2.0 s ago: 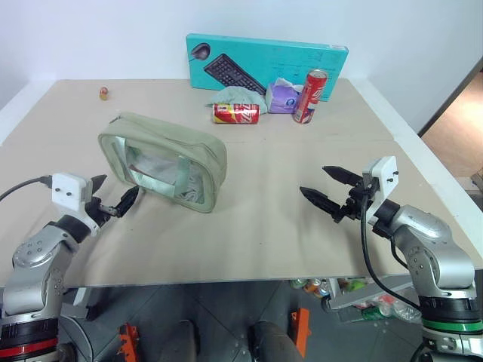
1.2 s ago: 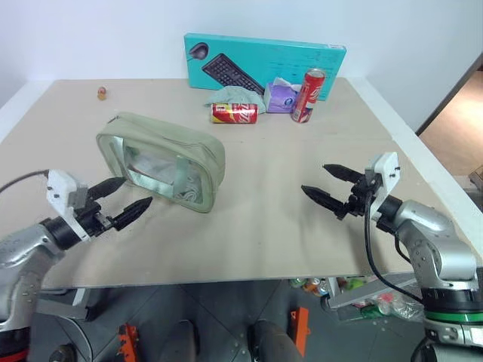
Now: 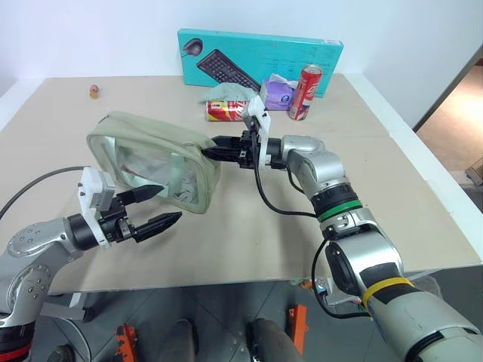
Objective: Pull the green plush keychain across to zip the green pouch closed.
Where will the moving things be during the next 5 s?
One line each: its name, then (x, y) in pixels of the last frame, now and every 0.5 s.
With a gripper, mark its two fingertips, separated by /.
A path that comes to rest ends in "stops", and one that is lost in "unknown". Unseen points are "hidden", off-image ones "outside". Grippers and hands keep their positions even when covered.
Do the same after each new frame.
green pouch with clear window: (155, 161) (163, 158) (215, 160) (225, 158) (225, 159) (225, 160) (224, 161) (232, 166) (235, 172) (240, 178) (245, 179)
green plush ring keychain: hidden hidden (164, 125) (175, 124) (174, 125) (171, 131) (167, 136) (162, 152) (161, 158) (164, 163) (171, 164)
left gripper: (165, 187)/(183, 213) (170, 183)/(189, 209) (176, 182)/(194, 209) (185, 182)/(201, 210) (198, 188)/(209, 221) (198, 186)/(209, 219) (197, 183)/(209, 216) (195, 181)/(208, 213) (190, 179)/(204, 211) (190, 179)/(203, 210) (187, 173)/(201, 200)
right gripper: (210, 140)/(202, 152) (216, 139)/(208, 147) (272, 133)/(266, 144) (291, 105)/(279, 127) (299, 129)/(279, 151) (289, 138)/(274, 154) (280, 147)/(269, 157) (284, 151)/(277, 159) (290, 158)/(282, 166) (296, 165)/(289, 173) (300, 166)/(294, 174)

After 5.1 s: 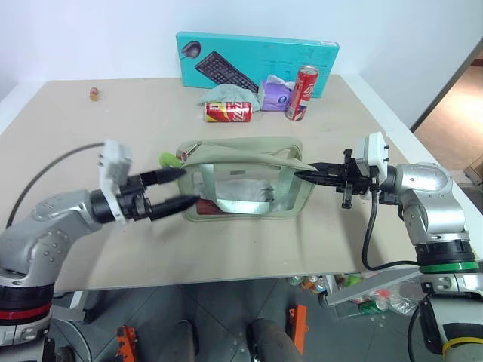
green plush ring keychain: (173, 164) (174, 166) (172, 166) (176, 157) (191, 140) (220, 128) (239, 139) (231, 169) (213, 184) stops
left gripper: (186, 171)/(201, 198) (140, 140)/(162, 163) (159, 148)/(170, 166) (168, 146)/(171, 151) (185, 123)/(188, 129) (222, 109)/(224, 116) (241, 115)/(242, 128) (244, 125)/(245, 148) (214, 141)/(219, 162) (173, 165)/(186, 180) (175, 174)/(187, 189)

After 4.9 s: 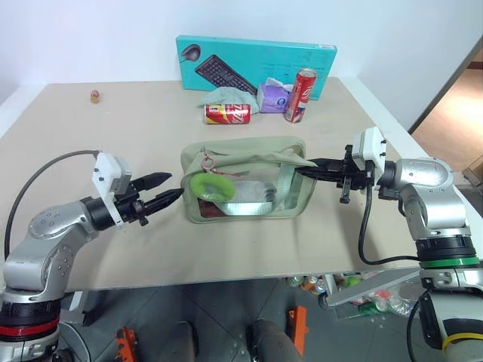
green pouch with clear window: (248, 179) (249, 179) (250, 180) (255, 180) (260, 179) (262, 178) (263, 180) (263, 180) (265, 180) (264, 178) (262, 176)
green plush ring keychain: (213, 185) (215, 185) (215, 184) (219, 184) (222, 183) (224, 180) (225, 184) (224, 186) (254, 155) (271, 142) (288, 130)
left gripper: (172, 174)/(185, 189) (185, 175)/(196, 190) (190, 180)/(194, 184) (193, 180)/(197, 184) (198, 178)/(201, 182) (199, 174)/(202, 178) (200, 179)/(203, 183) (200, 178)/(204, 182) (202, 176)/(206, 179) (201, 172)/(205, 175) (199, 168)/(203, 171)
right gripper: (302, 161)/(294, 170) (303, 164)/(297, 172) (305, 164)/(298, 174) (298, 131)/(285, 165) (273, 129)/(252, 166) (251, 168)/(231, 195) (236, 172)/(219, 193) (233, 181)/(227, 187) (268, 140)/(260, 149) (284, 127)/(276, 137) (302, 114)/(294, 124)

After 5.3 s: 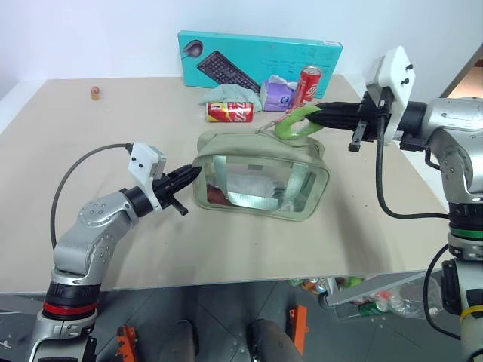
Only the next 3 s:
green pouch with clear window: (261, 174) (254, 164) (251, 160) (250, 160) (248, 160) (241, 166) (237, 172)
green plush ring keychain: (298, 122) (328, 109) (339, 136) (327, 169) hidden (304, 192) (304, 205)
left gripper: (198, 166)/(202, 168) (192, 157)/(196, 160) (191, 155)/(194, 158) (190, 155)/(194, 158) (189, 156)/(193, 158) (181, 153)/(198, 162) (175, 149)/(204, 166)
right gripper: (312, 106)/(305, 116) (342, 96)/(335, 105) (352, 128)/(345, 133) (334, 164)/(328, 168) (306, 179)/(300, 183) (306, 167)/(292, 179) (318, 157)/(297, 176)

